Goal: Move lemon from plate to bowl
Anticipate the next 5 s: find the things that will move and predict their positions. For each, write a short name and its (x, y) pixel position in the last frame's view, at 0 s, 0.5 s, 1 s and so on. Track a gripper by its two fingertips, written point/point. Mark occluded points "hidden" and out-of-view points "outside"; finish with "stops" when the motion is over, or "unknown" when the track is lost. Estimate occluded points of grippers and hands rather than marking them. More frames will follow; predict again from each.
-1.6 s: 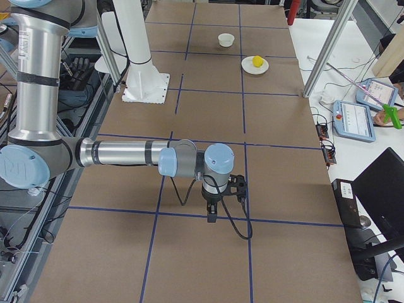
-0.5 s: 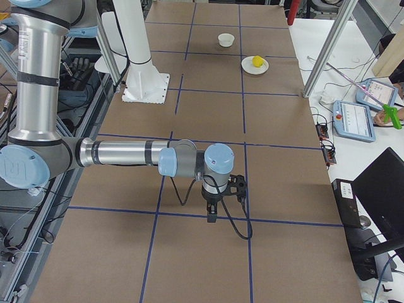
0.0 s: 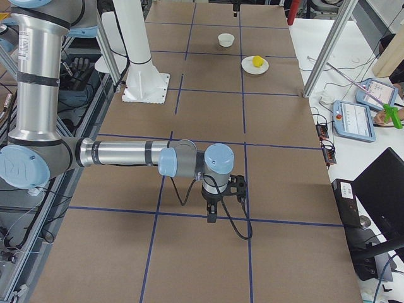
yellow lemon: (258, 61) (258, 61) (258, 61) (258, 61) (258, 61) (258, 61) (258, 61) (258, 61) (258, 61) (257, 61) (252, 50)
robot's left gripper: (237, 14)/(235, 19) (240, 32)/(238, 37) (249, 46)/(248, 52) (253, 55)/(252, 62) (255, 58)/(254, 64) (256, 59)/(255, 66) (256, 60)/(255, 67) (256, 61)/(255, 68) (257, 62)/(256, 69) (257, 62)/(256, 69) (260, 57)/(259, 62)

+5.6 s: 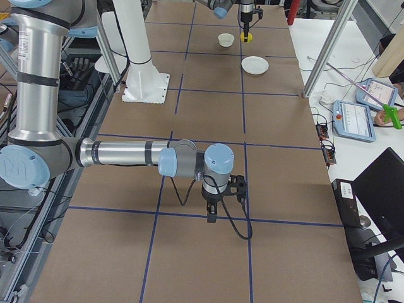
yellow lemon: (246, 37) (238, 35) (230, 33) (225, 33) (226, 38) stops
robot's left gripper: (245, 39)/(245, 44) (231, 32)/(231, 37) (226, 31)/(225, 36) (225, 33)/(225, 38) (226, 34)/(226, 40) (226, 33)/(225, 39) (236, 19)/(234, 25) outside/(239, 4) outside/(235, 2) outside outside/(227, 0)

